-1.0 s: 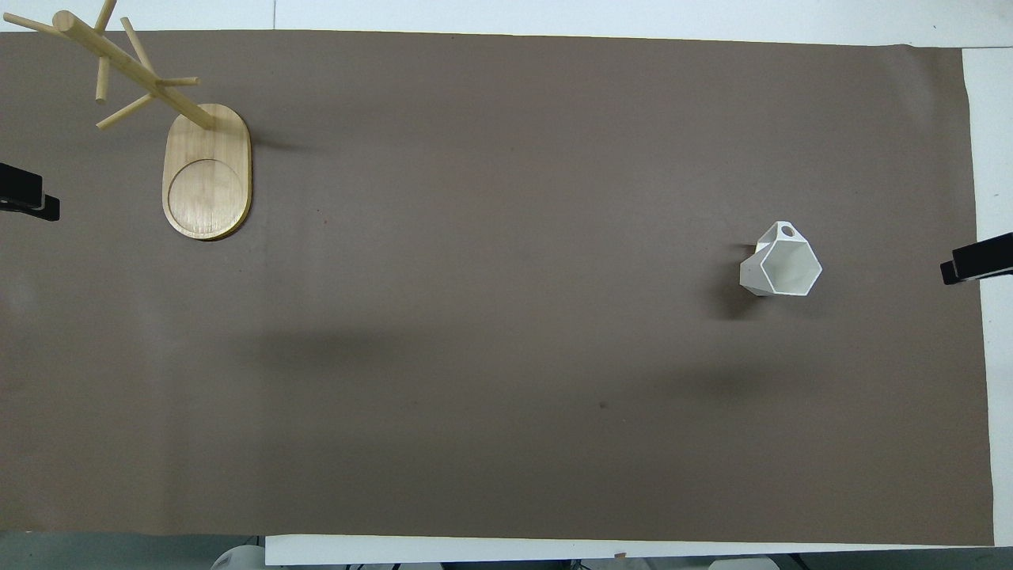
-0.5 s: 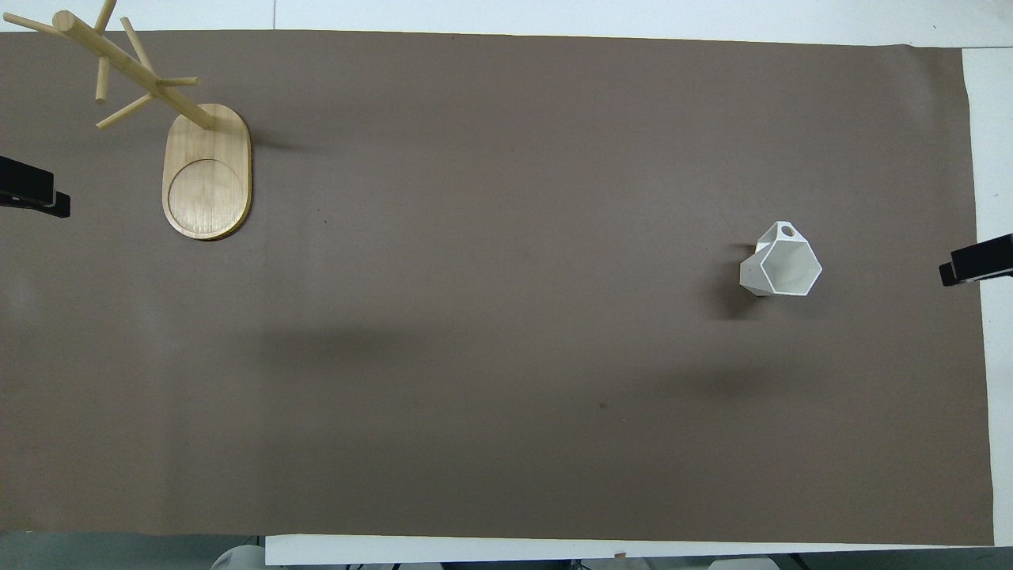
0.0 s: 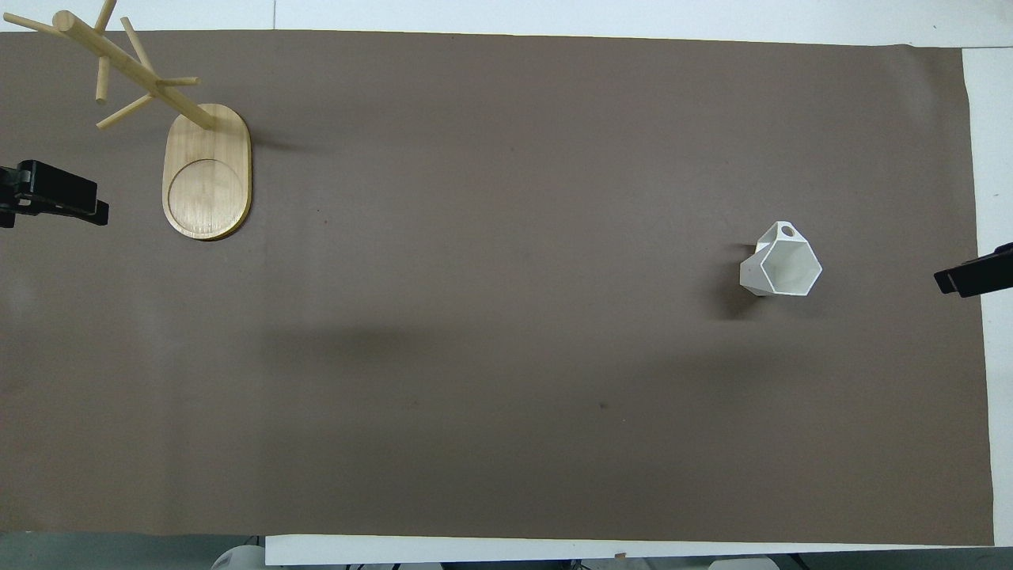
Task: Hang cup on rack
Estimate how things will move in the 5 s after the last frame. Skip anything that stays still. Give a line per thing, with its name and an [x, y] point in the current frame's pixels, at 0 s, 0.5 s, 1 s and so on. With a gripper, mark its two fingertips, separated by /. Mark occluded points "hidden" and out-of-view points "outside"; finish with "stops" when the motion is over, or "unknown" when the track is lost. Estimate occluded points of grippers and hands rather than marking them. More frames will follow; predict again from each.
white hexagonal cup: [780, 261] [780, 261] [780, 261] [780, 261] [780, 261] [780, 261] [780, 261] [776, 262] [773, 266] [720, 222] [588, 181]
robot's left gripper: [95, 214]/[6, 218] [95, 188]/[6, 192] [131, 204]/[45, 205] [143, 210]/[57, 211] [131, 207]/[44, 209] [133, 207]/[47, 209] [135, 208]/[49, 210] [136, 208]/[50, 209] [137, 204]/[50, 206] [143, 200]/[57, 201] [316, 191]/[231, 194]
robot's right gripper: outside/[945, 281] [994, 211]/[970, 270] [899, 226]/[900, 289] [826, 245]/[826, 302] [801, 251]/[803, 307] [786, 246]/[789, 302] [774, 247]/[779, 303] [763, 247]/[768, 304] [744, 253]/[750, 298] [691, 210]/[697, 259] [565, 167]/[562, 219]

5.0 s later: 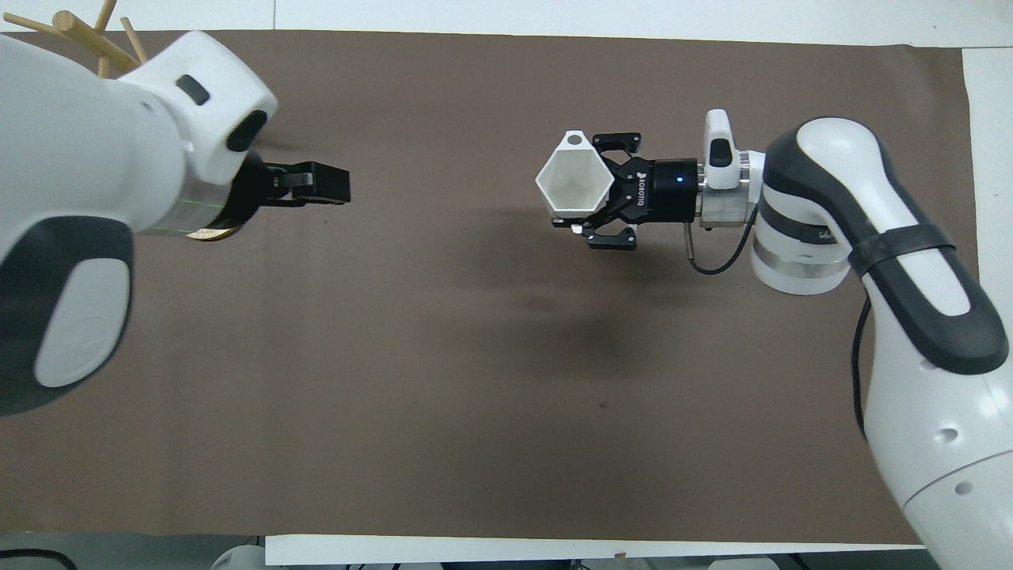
white hexagonal cup: [575, 177] [491, 184] [488, 188] [492, 188] [497, 181] [483, 169] [428, 111] [327, 93] [274, 95] [232, 98] [213, 104]
robot's left gripper: [331, 191]/[247, 196] [417, 162]/[343, 184] [455, 176]/[384, 200] [476, 190]/[437, 208] [468, 201]/[464, 203] [458, 192]/[454, 194] [401, 124]/[399, 127] [303, 111]/[302, 114] [254, 125]/[253, 127] [219, 125]/[219, 127] [201, 133]/[200, 136]
robot's right gripper: [554, 167]/[551, 219] [479, 174]/[472, 230] [481, 176]/[474, 231] [482, 175]/[474, 231] [488, 169]/[478, 225] [498, 161]/[486, 229] [609, 158]/[607, 227] [757, 184]/[758, 251] [880, 193]/[847, 248] [991, 247]/[924, 270] [1011, 273]/[925, 267]

